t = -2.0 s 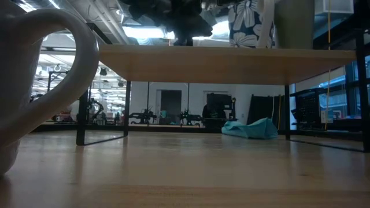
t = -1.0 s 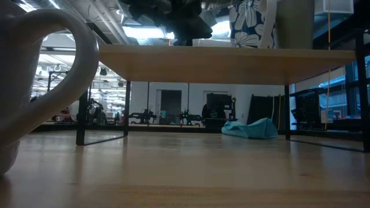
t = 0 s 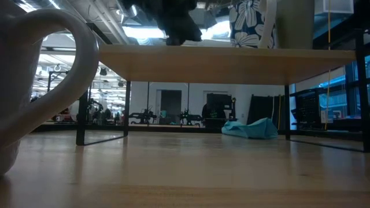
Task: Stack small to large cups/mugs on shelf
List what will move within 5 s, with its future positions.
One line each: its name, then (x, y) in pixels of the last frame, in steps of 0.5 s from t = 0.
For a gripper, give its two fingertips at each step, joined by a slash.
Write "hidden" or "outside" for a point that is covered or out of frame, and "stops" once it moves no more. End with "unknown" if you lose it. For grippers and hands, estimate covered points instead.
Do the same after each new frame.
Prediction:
left gripper: (200, 39)/(175, 46) (184, 22)/(163, 34) (175, 12)/(155, 27) outside outside outside outside outside outside outside outside

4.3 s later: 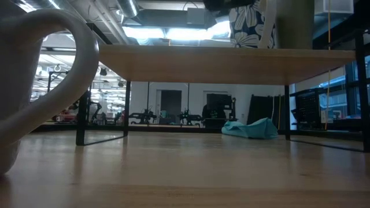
beige mug with white floral pattern: (14, 84) (16, 84) (18, 84) (22, 85) (35, 89) (45, 92) (53, 93) (61, 94) (69, 95) (74, 95) (79, 95)
right gripper: outside outside outside outside outside outside outside outside (119, 38)/(92, 26) (134, 39)/(104, 27) (150, 40)/(116, 29)

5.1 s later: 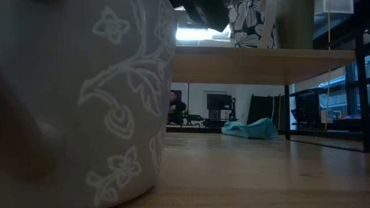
beige mug with white floral pattern: (80, 95) (83, 96) (86, 96) (88, 96) (88, 96) (87, 96) (85, 96) (82, 96) stops
right gripper: (153, 40)/(119, 29) (175, 54)/(129, 40) (197, 68)/(139, 51) (210, 77)/(145, 58) outside outside outside outside outside (199, 46)/(130, 12) (192, 58)/(128, 22)

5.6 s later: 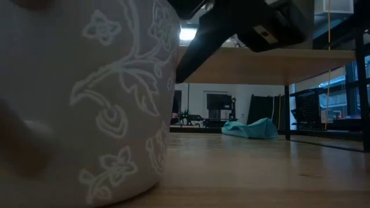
beige mug with white floral pattern: (81, 96) (75, 84) (98, 42) (124, 8) (159, 9) (164, 16) (165, 12) (182, 10) (187, 17) (187, 22) (187, 24)
right gripper: (177, 81)/(124, 43) (162, 85)/(142, 65) outside outside outside (173, 14)/(167, 5) (174, 10)/(168, 3) (190, 9)/(182, 2) (197, 17)/(188, 9) (199, 22)/(189, 15) (201, 25)/(190, 17)

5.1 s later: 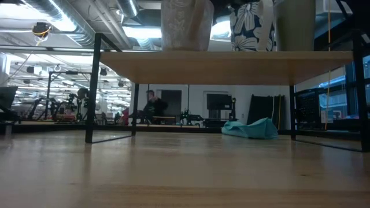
beige mug with white floral pattern: (187, 24) (187, 27) (186, 29) (185, 29) (185, 29) (186, 29) (188, 30) (191, 30) (194, 31) (197, 31) (200, 31)
left gripper: outside outside outside outside outside (157, 33)/(120, 38) (164, 44)/(126, 47) (165, 47)/(126, 48) (168, 48)/(129, 49) (172, 51)/(133, 52) (176, 52)/(136, 54)
right gripper: (201, 25)/(190, 17) (206, 28)/(188, 19) (209, 28)/(186, 18) (212, 16)/(186, 7) outside outside outside outside outside outside outside

